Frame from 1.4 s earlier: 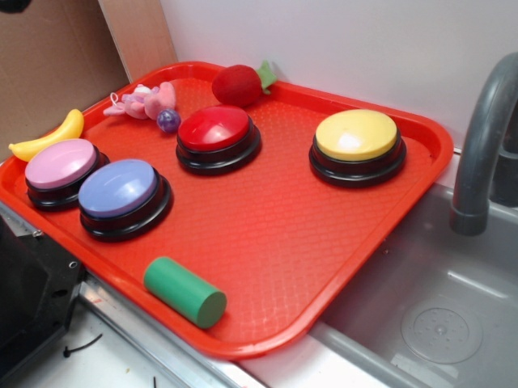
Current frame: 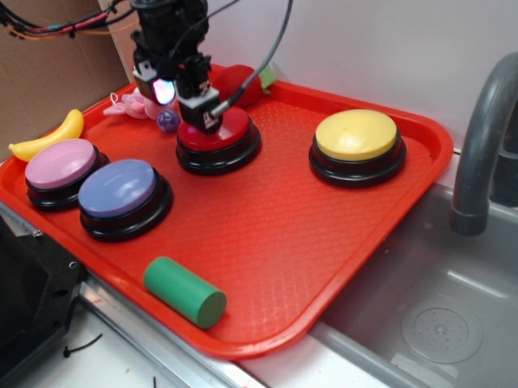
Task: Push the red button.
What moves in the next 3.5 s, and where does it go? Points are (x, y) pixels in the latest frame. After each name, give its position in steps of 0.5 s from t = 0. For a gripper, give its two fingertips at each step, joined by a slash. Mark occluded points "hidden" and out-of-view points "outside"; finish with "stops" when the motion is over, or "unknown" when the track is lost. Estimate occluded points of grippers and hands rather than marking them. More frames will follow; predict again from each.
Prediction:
robot's right gripper: (166, 107)/(204, 127) (173, 138)/(206, 160) (165, 107)/(200, 128) (199, 106)/(232, 127) (199, 108)/(233, 130) (153, 45)/(191, 65) (139, 29)/(178, 48) (126, 16)/(165, 34)

